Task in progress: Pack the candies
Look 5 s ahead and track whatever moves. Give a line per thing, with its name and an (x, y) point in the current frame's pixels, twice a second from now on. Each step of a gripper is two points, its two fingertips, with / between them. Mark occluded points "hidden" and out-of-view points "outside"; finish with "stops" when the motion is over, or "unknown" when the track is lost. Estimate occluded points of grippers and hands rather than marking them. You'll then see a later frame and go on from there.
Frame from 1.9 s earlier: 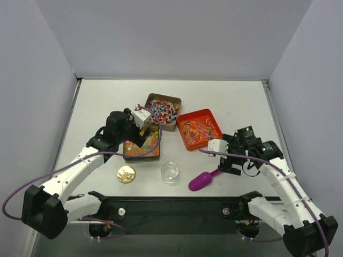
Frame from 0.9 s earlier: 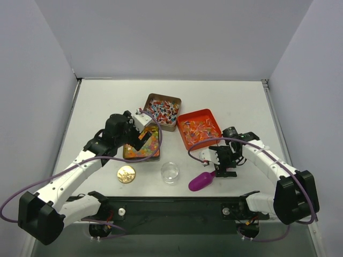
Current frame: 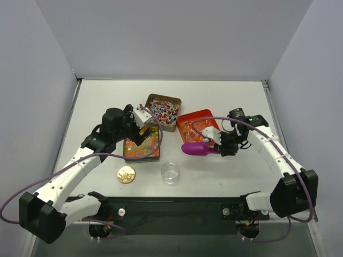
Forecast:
purple scoop: (202, 150) (194, 139) (186, 127) (185, 130) (185, 135) (184, 133) (184, 129) (182, 128) stops
left gripper: (139, 145)/(151, 131) (141, 138)/(148, 127) (142, 131)/(146, 123) (151, 129)/(154, 123) (161, 128)/(163, 124) stops
right gripper: (221, 154)/(220, 149) (212, 148)/(213, 143) (203, 141)/(206, 138) (201, 144)/(204, 140) (200, 147)/(203, 144) (206, 141)/(214, 139) (208, 135)/(219, 128) (199, 138)/(204, 119) (197, 138)/(199, 120) (195, 137)/(196, 122) (194, 135)/(195, 123)

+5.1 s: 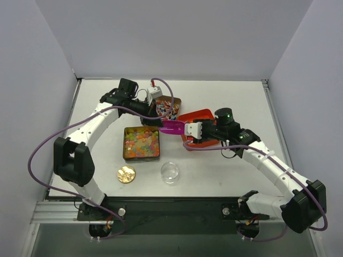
purple scoop: (181, 128) (181, 128) (181, 128) (185, 125) (195, 117) (211, 113) (212, 116) (208, 125) (203, 134) (196, 140) (192, 141)
red tray of lollipops: (199, 130) (199, 130) (199, 130) (199, 130) (199, 130) (199, 130) (200, 130) (200, 131) (199, 132) (195, 137) (192, 139)
left gripper: (162, 127)/(163, 123) (162, 127)/(163, 123) (162, 128)/(163, 123) (160, 127)/(160, 119) (136, 131)/(143, 114) (132, 138)/(139, 121) (131, 144)/(138, 126) (132, 147)/(139, 128) (134, 147)/(141, 128) (136, 142)/(143, 125) (138, 138)/(145, 122)
right gripper: (193, 135)/(195, 124) (193, 134)/(193, 124) (193, 133)/(193, 125) (197, 128)/(197, 123) (205, 118)/(204, 113) (216, 113)/(214, 109) (215, 115)/(211, 111) (211, 122)/(207, 119) (208, 131)/(204, 128) (203, 137)/(200, 133) (202, 139)/(200, 134)

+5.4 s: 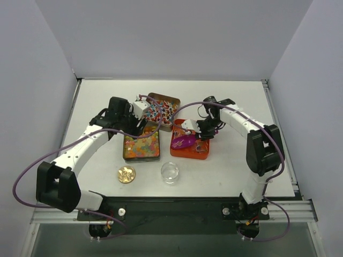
purple scoop: (190, 140) (193, 138) (192, 140) (186, 150) (183, 157) (186, 144) (190, 136) (183, 128) (178, 131) (173, 133) (172, 137)
red tray of lollipops: (190, 139) (190, 139) (190, 139) (190, 139) (190, 139) (190, 139) (190, 139) (197, 139) stops
gold tin of colorful candies: (141, 143) (141, 143) (141, 143) (141, 143) (141, 143) (141, 143) (148, 143) (159, 144) (161, 145) stops
left gripper: (139, 135)/(146, 120) (140, 138)/(150, 123) (132, 138)/(139, 121) (121, 136)/(120, 115) (120, 137)/(118, 116) (121, 141)/(118, 122) (129, 142)/(127, 125) (140, 143)/(139, 127) (134, 150)/(131, 143) (138, 154)/(134, 150) (142, 155)/(139, 151)
right gripper: (203, 139)/(202, 134) (207, 138)/(206, 133) (204, 140)/(202, 135) (195, 146)/(193, 142) (191, 152)/(188, 149) (195, 142)/(192, 138) (199, 136)/(197, 132) (190, 127)/(188, 122) (182, 129)/(178, 126) (177, 131)/(172, 129) (176, 134)/(171, 133)

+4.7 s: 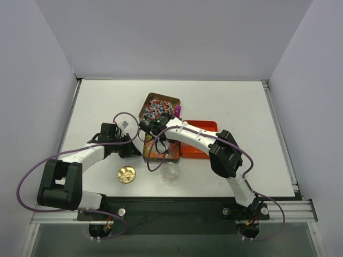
purple scoop: (171, 134) (173, 139) (174, 142) (175, 146) (173, 152) (168, 157) (165, 159) (162, 158) (161, 157) (173, 151) (179, 170)
gold tin of colorful candies: (161, 145) (163, 145) (163, 146) (164, 147) (165, 149) (165, 152) (164, 155) (162, 158) stops
clear round jar: (170, 172) (170, 172) (170, 172) (170, 173) (170, 174) (170, 177) (170, 182) (169, 186) stops
left gripper: (141, 155)/(138, 151) (144, 155)/(140, 152) (144, 157)/(141, 153) (145, 158)/(142, 154) (145, 158)/(142, 154) (145, 158)/(142, 153) (144, 154)/(141, 149) (141, 146)/(137, 141) (138, 138)/(134, 132) (135, 132)/(130, 125) (129, 133)/(124, 127)
right gripper: (175, 131)/(170, 130) (176, 136)/(171, 134) (177, 140)/(173, 138) (178, 145)/(174, 142) (177, 151)/(173, 147) (175, 155)/(171, 151) (174, 155)/(171, 151) (175, 153)/(172, 149) (176, 153)/(174, 148) (190, 147)/(188, 143) (192, 165)/(188, 161)

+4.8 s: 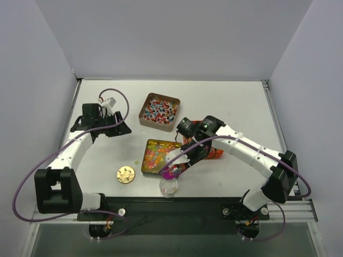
purple scoop: (178, 168) (181, 173) (181, 171) (180, 169) (170, 151) (163, 134) (175, 137) (181, 140) (176, 144) (169, 153) (163, 162)
left gripper: (131, 132)/(126, 126) (127, 135)/(122, 128) (128, 135)/(123, 130) (129, 135)/(124, 131) (140, 138)/(134, 133) (150, 140)/(145, 135) (140, 142)/(135, 138) (133, 158)/(132, 154) (132, 168)/(135, 165) stops
right gripper: (192, 163)/(189, 159) (191, 168)/(188, 164) (190, 166)/(186, 163) (188, 164)/(183, 161) (179, 148)/(176, 144) (172, 133)/(171, 128) (182, 136)/(180, 131) (186, 139)/(182, 135) (180, 143)/(177, 139) (175, 150)/(171, 147) (170, 159)/(166, 155)

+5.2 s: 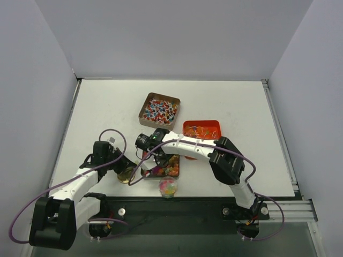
purple scoop: (161, 165) (157, 169) (156, 166) (162, 157) (177, 172) (183, 174) (183, 166) (188, 152) (194, 138) (197, 127) (196, 120)
gold tin of colorful candies: (160, 161) (156, 164) (156, 164) (156, 164) (156, 164) (156, 164) (156, 163) (154, 163) (153, 162) (147, 158) (138, 150)
round gold lid: (126, 174) (126, 174) (126, 174) (126, 174) (126, 174) (126, 174) (126, 174) (125, 174) (124, 174) (121, 174) (117, 174)
left gripper: (132, 170)/(137, 166) (133, 168)/(136, 164) (132, 165)/(135, 161) (132, 151)/(135, 147) (131, 138)/(134, 134) (129, 133)/(132, 129) (131, 138)/(133, 132) (132, 143)/(134, 132) (134, 147)/(135, 132) (131, 145)/(131, 128) (121, 135)/(122, 117)
right gripper: (168, 162)/(164, 158) (165, 166)/(161, 162) (167, 161)/(164, 157) (177, 153)/(174, 149) (188, 166)/(185, 162) (191, 169)/(186, 165) (189, 163)/(185, 159) (195, 151)/(192, 147) (200, 139)/(198, 135) (203, 130)/(202, 125) (203, 123)/(203, 118)

